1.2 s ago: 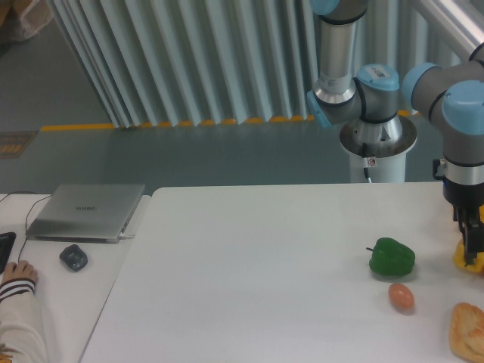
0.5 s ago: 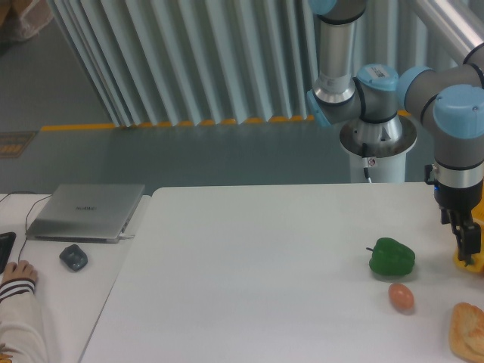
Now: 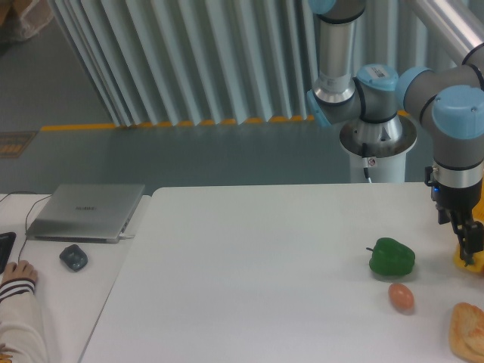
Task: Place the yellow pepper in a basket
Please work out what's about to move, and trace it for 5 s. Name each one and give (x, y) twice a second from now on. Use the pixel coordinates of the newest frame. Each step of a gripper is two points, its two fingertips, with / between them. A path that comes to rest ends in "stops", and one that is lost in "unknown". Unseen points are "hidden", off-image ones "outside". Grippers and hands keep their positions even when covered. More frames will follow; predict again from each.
gripper: (466, 256)/(445, 224) (467, 257)/(438, 227) (475, 255)/(440, 228) (477, 250)/(436, 229) (478, 252)/(434, 236) outside/(443, 250) (470, 264)/(452, 258) (478, 264)/(455, 256) (478, 267)/(456, 259) (479, 268)/(457, 261) (470, 266)/(466, 265)

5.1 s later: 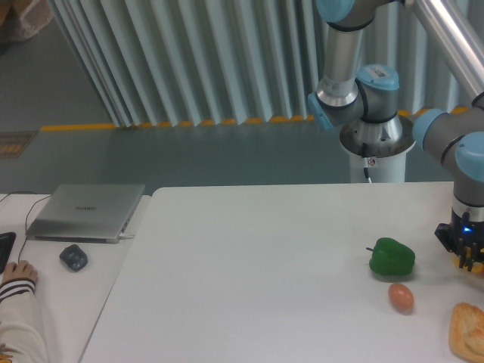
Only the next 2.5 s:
gripper: (468, 266)/(468, 266) (468, 266)/(468, 266) (465, 259)/(465, 259) outside outside outside

